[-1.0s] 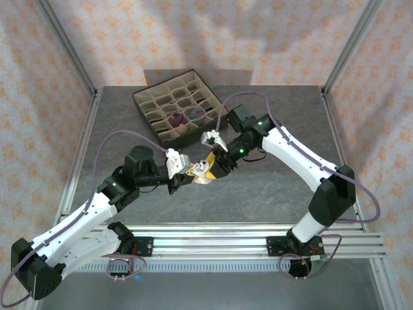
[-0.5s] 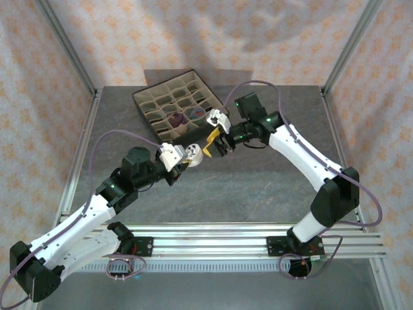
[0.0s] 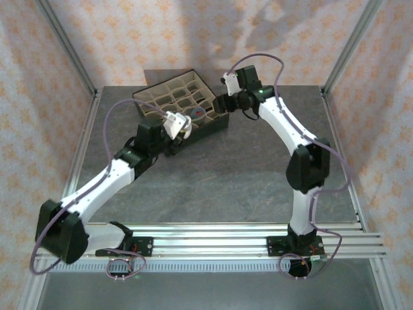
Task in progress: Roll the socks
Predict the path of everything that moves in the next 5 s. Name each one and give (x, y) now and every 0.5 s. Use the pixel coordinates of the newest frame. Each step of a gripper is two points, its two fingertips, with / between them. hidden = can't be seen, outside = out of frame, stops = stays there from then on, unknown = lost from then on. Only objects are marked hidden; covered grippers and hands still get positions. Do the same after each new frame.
rolled white socks: (184, 127) (208, 93) (209, 98) (210, 95) (209, 96) (208, 100) (208, 103) (210, 105) (212, 108) stops
robot's left gripper: (182, 130)/(183, 130) (207, 97)/(207, 97) (207, 99)/(207, 99) (209, 98)/(209, 98) (209, 94)/(209, 94) (207, 100)/(207, 100) (206, 103)/(206, 103) (202, 102)/(212, 108) (193, 83)/(206, 89) (176, 90)/(191, 96) (136, 129)/(156, 132)
robot's right gripper: (215, 106)/(226, 103) (225, 103)/(235, 103) (223, 105)/(230, 105) (223, 106)/(230, 105) (223, 106)/(230, 105) (223, 106)/(229, 105) (223, 106)/(229, 105) (223, 106)/(229, 105) (223, 106)/(231, 106) (228, 105)/(237, 104) (243, 121)/(258, 119)

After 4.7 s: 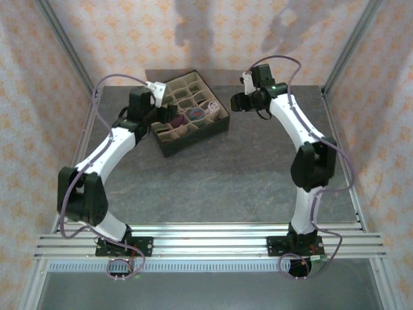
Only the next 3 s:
robot's left gripper: (156, 101)/(174, 106) (125, 144)/(149, 145) (116, 156)/(139, 154) (120, 149)/(143, 146) (121, 143)/(144, 140) stops
robot's right gripper: (234, 106)/(246, 105) (252, 136)/(272, 135) (265, 138)/(288, 138) (267, 134)/(290, 134) (278, 144)/(299, 148) stops

